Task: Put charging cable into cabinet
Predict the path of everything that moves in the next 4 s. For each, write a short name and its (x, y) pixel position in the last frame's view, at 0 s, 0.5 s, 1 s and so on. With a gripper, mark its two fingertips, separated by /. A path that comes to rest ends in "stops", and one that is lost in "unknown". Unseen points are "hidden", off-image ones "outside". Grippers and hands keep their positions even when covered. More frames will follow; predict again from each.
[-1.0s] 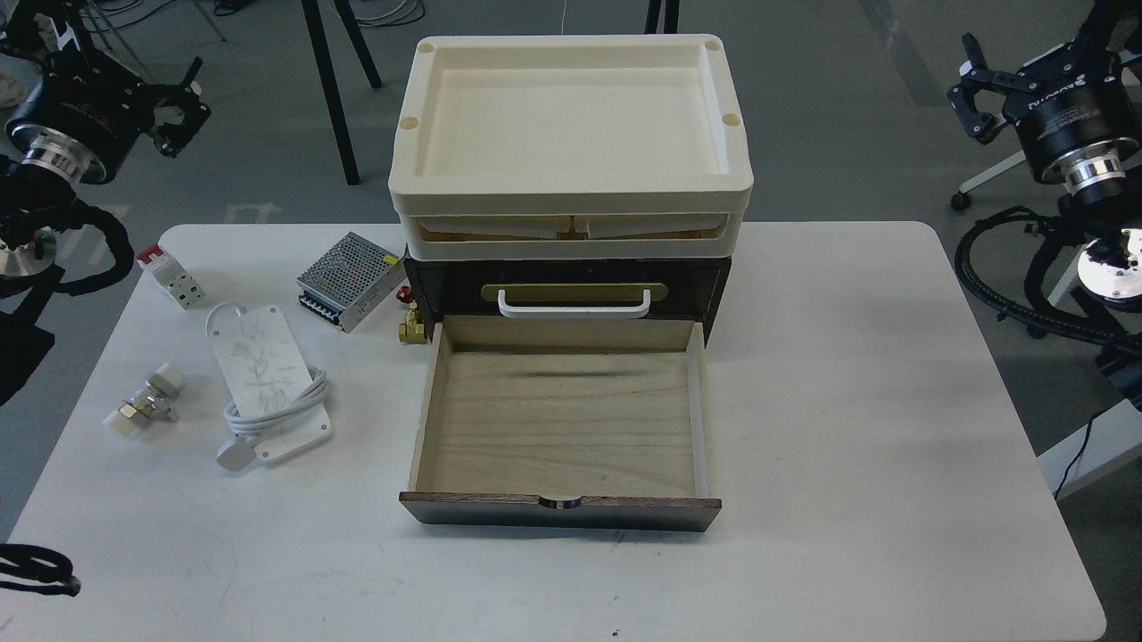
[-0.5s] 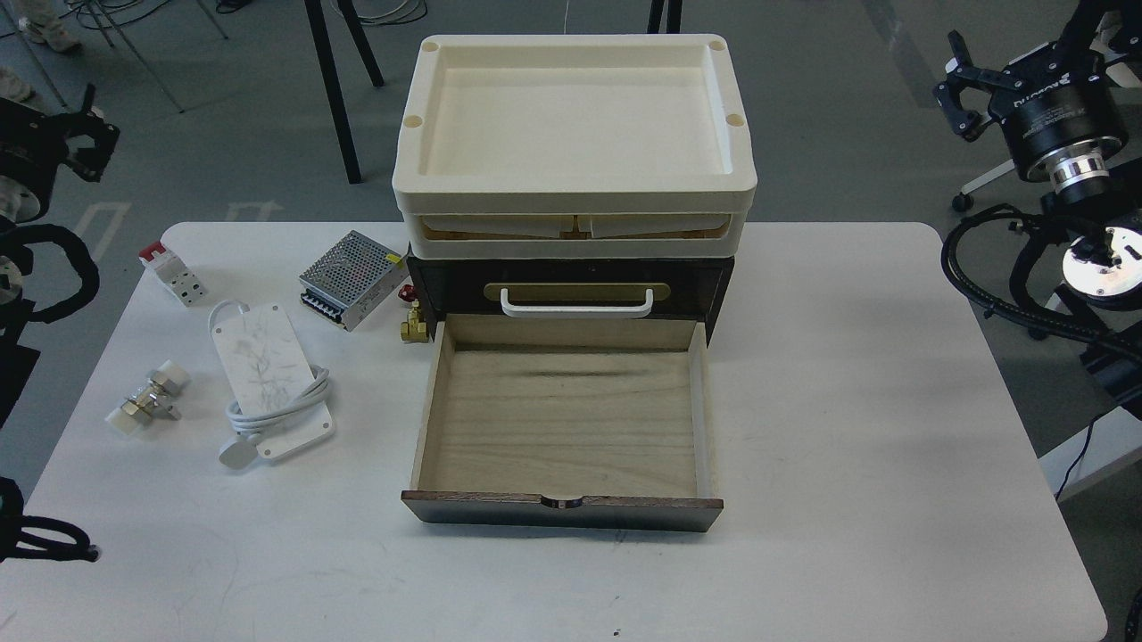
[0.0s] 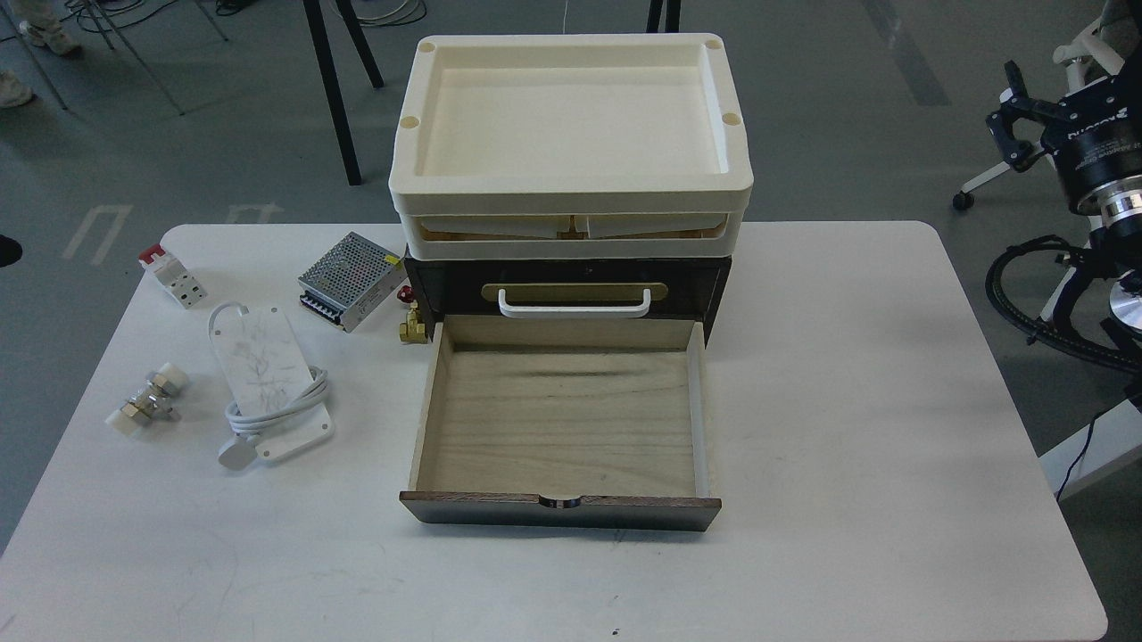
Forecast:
white power strip with cable: (269, 387) (269, 387) (269, 387) (269, 387) (270, 387) (281, 384) (340, 381) (499, 425) (517, 409)
robot's left gripper: outside (324, 250)/(282, 235) (305, 413)/(259, 368) (312, 408)/(276, 378) (294, 400)/(287, 395) (287, 387)/(287, 387) (324, 384)/(324, 384) (496, 418)/(496, 418) (521, 410)/(486, 378)
robot's right gripper: (1132, 8)/(1019, 65) outside/(1048, 81) outside/(1055, 83) outside/(1058, 91) outside/(1064, 94) outside/(1063, 104) outside/(1073, 104) outside/(1070, 115) outside/(1068, 132)

